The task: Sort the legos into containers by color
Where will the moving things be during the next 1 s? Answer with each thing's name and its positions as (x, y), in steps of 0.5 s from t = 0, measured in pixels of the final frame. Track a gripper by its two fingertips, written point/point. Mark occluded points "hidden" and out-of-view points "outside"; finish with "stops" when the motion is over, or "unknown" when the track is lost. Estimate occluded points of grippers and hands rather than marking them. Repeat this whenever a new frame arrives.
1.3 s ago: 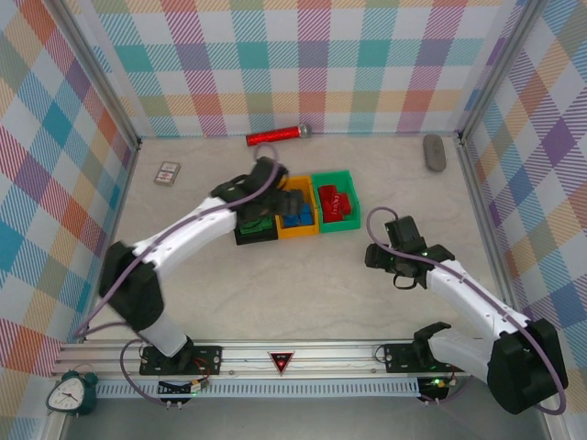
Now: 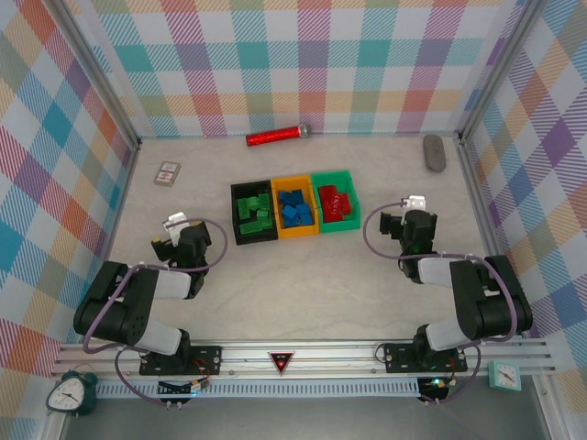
robot's left gripper: (161, 237)/(191, 225) (183, 218)/(214, 214) (182, 217)/(213, 213)

